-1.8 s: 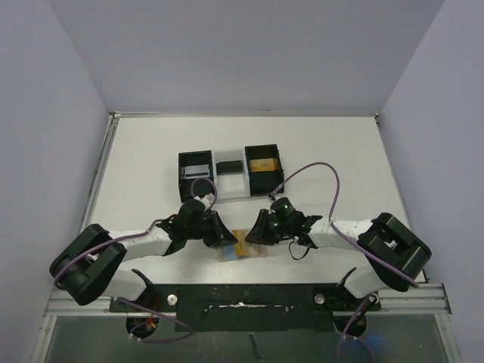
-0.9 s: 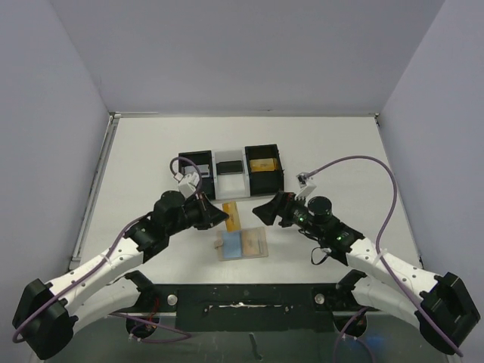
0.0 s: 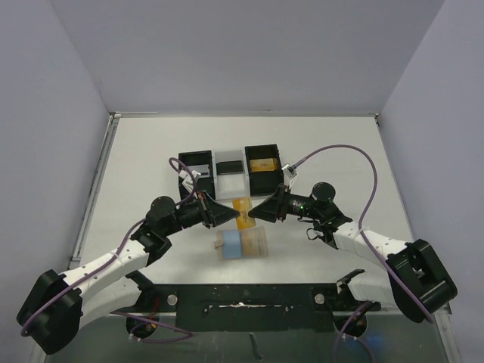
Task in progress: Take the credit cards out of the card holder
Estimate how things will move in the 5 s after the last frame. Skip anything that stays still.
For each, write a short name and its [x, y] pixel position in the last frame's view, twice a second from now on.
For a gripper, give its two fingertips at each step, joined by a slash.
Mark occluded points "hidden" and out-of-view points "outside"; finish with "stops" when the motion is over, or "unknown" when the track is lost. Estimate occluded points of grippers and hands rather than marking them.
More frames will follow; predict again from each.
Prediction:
gold credit card: [244, 213] [245, 216] [245, 217] [246, 218] [253, 208] [265, 195] [272, 178] [270, 170] [265, 168] [260, 167] hidden
robot's left gripper: [239, 212]/[239, 212] [240, 215]/[240, 215] [241, 216]/[241, 216] [241, 215]/[241, 215] [228, 210]/[236, 210] [198, 204]/[216, 202] [153, 193]/[175, 186] [148, 196]/[170, 191] [148, 194]/[171, 190] stops
robot's right gripper: [248, 213]/[250, 211] [247, 213]/[247, 212] [248, 215]/[248, 215] [248, 215]/[248, 215] [252, 207]/[252, 207] [270, 195]/[270, 195] [277, 184]/[277, 184] [270, 172]/[270, 172] [263, 163]/[263, 163] [263, 158]/[263, 158] [262, 163]/[262, 162]

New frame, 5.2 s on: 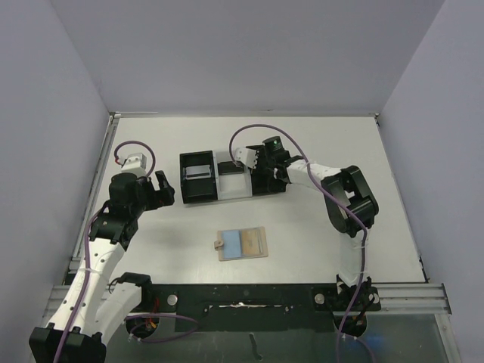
gold credit card: hidden hidden hidden hidden [263, 163] [263, 163] [264, 163] [267, 164] [276, 168] [280, 169] [281, 169]
black and white three-bin tray: [232, 173] [232, 173] [232, 173] [232, 173] [232, 173] [232, 173] [233, 173] [237, 173] [244, 174] stops
robot's left gripper: [150, 193]/[173, 189] [152, 193]/[174, 189] [153, 193]/[176, 190] [155, 193]/[177, 191] [155, 193]/[177, 191] [156, 194]/[178, 191] [156, 194]/[178, 192] [157, 194]/[179, 192] [159, 195]/[181, 193] [164, 196]/[185, 194] [206, 209]/[218, 209]
robot's right gripper: [262, 163]/[262, 162] [262, 167]/[263, 162] [262, 167]/[263, 160] [261, 169]/[264, 159] [264, 147]/[277, 133] [276, 151]/[300, 149] [278, 167]/[299, 167] [284, 172]/[304, 172] [292, 177]/[313, 177] [294, 171]/[315, 171] [263, 207]/[279, 209]

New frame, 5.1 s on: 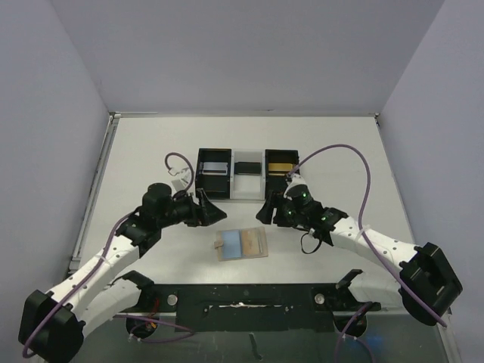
robot's left gripper: [214, 214]/[226, 214] [234, 241]/[244, 240] [222, 243]/[232, 242] [218, 242]/[227, 241] [218, 243]/[226, 242] [219, 245]/[224, 245] stops
robot's right gripper: [258, 215]/[272, 217] [252, 232]/[259, 235] [251, 238]/[257, 241] [249, 236]/[255, 238] [248, 238]/[254, 240] [249, 238]/[254, 240] [248, 237]/[254, 239] [246, 238]/[253, 240] [248, 235]/[258, 236] [249, 240]/[257, 241] [249, 241]/[256, 242]

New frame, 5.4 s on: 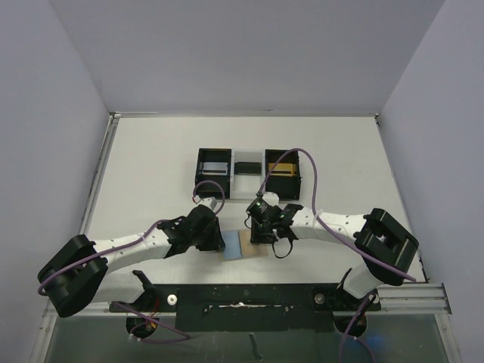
gold card with black stripe: [250, 243] [249, 241] [248, 239] [247, 238] [245, 239] [238, 242] stops
robot's left gripper: [221, 245]/[225, 245] [222, 246]/[225, 245] [222, 246]/[225, 245] [222, 242]/[229, 242] [220, 239]/[229, 238] [215, 236]/[224, 235] [216, 233]/[225, 232] [229, 234]/[238, 233] [228, 238]/[238, 237] [225, 238]/[234, 236] [225, 238]/[233, 237]
robot's right gripper: [251, 241]/[255, 241] [250, 235]/[252, 235] [247, 238]/[250, 239] [247, 237]/[251, 238] [240, 233]/[246, 235] [232, 236]/[239, 238] [236, 227]/[247, 230] [258, 214]/[276, 223] [254, 216]/[268, 226] [240, 226]/[252, 232] [239, 231]/[249, 236]

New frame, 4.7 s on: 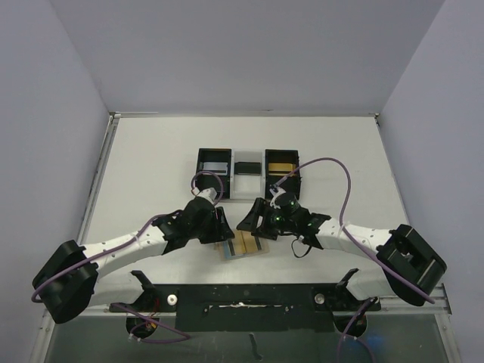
robot's left gripper: [224, 237]/[234, 236] [225, 240]/[232, 239] [225, 243]/[229, 243] [225, 244]/[227, 244] [224, 243]/[225, 243] [222, 242]/[226, 242] [228, 243]/[229, 243] [227, 242]/[228, 242] [227, 242]/[227, 242] [225, 241]/[227, 241] [235, 232]/[238, 232]
robot's right gripper: [238, 227]/[250, 233] [238, 236]/[246, 239] [238, 239]/[243, 241] [239, 242]/[239, 242] [239, 240]/[239, 240] [240, 238]/[240, 238] [241, 239]/[241, 239] [240, 239]/[242, 240] [240, 239]/[240, 239] [245, 237]/[245, 237] [245, 239]/[245, 239]

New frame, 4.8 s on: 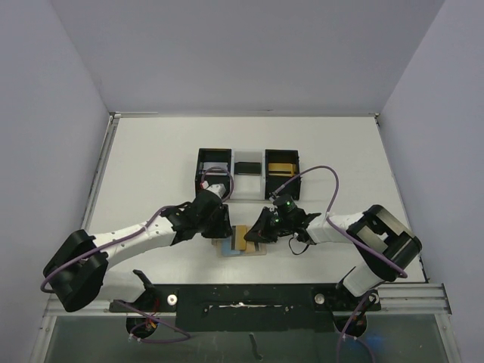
gold card with black stripe: [239, 237] [239, 237] [238, 237] [239, 237] [247, 235] [256, 217] [285, 182] [296, 167] hidden hidden hidden
robot's left gripper: [225, 233]/[232, 234] [233, 238]/[233, 238] [231, 240]/[231, 240] [231, 240]/[231, 240] [227, 238]/[230, 238] [219, 228]/[230, 228] [188, 207]/[206, 205] [162, 198]/[180, 194] stops
robot's right gripper: [245, 238]/[245, 238] [245, 239]/[245, 239] [241, 235]/[242, 236] [240, 237]/[240, 237] [248, 234]/[248, 234] [258, 221]/[258, 221] [285, 176]/[285, 176] [299, 169]/[299, 169] [288, 178]/[288, 178] [285, 175]/[285, 175] [284, 167]/[284, 167]

